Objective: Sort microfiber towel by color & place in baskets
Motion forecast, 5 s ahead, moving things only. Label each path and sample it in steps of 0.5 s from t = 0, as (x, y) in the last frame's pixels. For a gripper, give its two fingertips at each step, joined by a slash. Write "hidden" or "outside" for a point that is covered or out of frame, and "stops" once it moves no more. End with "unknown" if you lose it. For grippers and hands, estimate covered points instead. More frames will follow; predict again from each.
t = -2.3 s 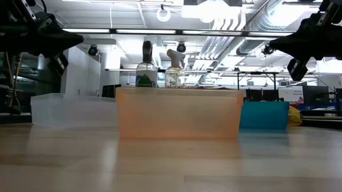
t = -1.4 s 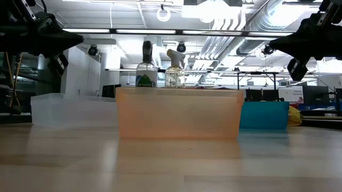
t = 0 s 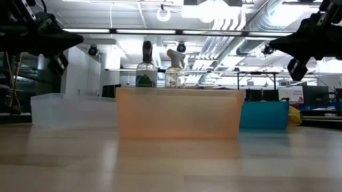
yellow microfiber towel: (283, 116) (283, 116) (283, 116) (283, 116) (283, 116) (283, 116) (283, 116) (280, 111) (272, 99) (261, 83) (243, 61)
robot's right gripper: (271, 45)/(271, 45) (271, 45)/(271, 45) (271, 45)/(271, 45) (271, 45)/(271, 45) (267, 34)/(267, 34) (263, 37)/(263, 37) (260, 89)/(261, 90) (255, 100)/(268, 102) (259, 110)/(265, 111) (252, 63)/(252, 63) (237, 40)/(237, 40)

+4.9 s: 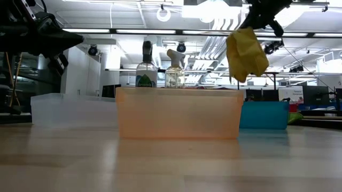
yellow microfiber towel: (245, 54) (232, 89) (231, 94) (246, 98) (246, 105) (242, 111) stops
robot's right gripper: (238, 33)/(238, 33) (224, 67)/(224, 67) (214, 79)/(214, 79) (237, 82)/(237, 82) (236, 94)/(243, 95) (215, 77)/(225, 85) (226, 102)/(226, 102) (212, 68)/(213, 69) (278, 24)/(289, 42) outside outside

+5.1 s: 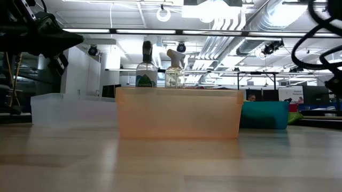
yellow microfiber towel: hidden hidden (316, 54) (298, 38) (266, 53) (246, 74) (241, 99) (243, 110) stops
robot's right gripper: outside outside outside outside (251, 10)/(251, 10) (229, 40)/(229, 40) (219, 72)/(219, 72) (236, 107)/(237, 107) (231, 80)/(243, 82) (253, 85)/(269, 84) (245, 100)/(259, 104)

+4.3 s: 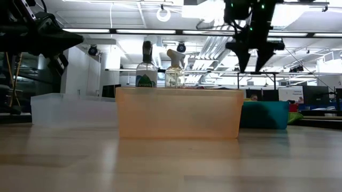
green microfiber towel: (282, 118) (282, 118) (282, 118) (260, 100) (217, 62) (183, 53) (169, 66) (196, 75) (171, 100) (172, 107) (172, 110)
robot's right gripper: (243, 74)/(256, 73) (243, 91)/(258, 94) (241, 110)/(255, 114) (242, 93)/(242, 93) (223, 2)/(223, 2) outside outside outside (167, 67)/(168, 67) (175, 43)/(183, 66) outside

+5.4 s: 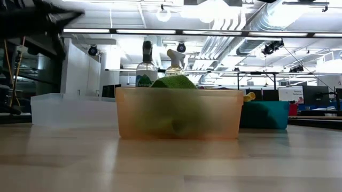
yellow microfiber towel: hidden hidden hidden hidden hidden hidden (198, 13) (227, 21) (244, 38) (253, 63) (255, 84)
robot's left gripper: (85, 10)/(85, 10) outside outside outside outside outside outside outside (218, 31)/(218, 31) (252, 26)/(252, 26) (238, 56)/(238, 56)
robot's right gripper: outside outside/(227, 11) outside/(245, 21) (241, 0)/(247, 24) (240, 2)/(247, 25) outside/(234, 9) outside outside outside outside outside

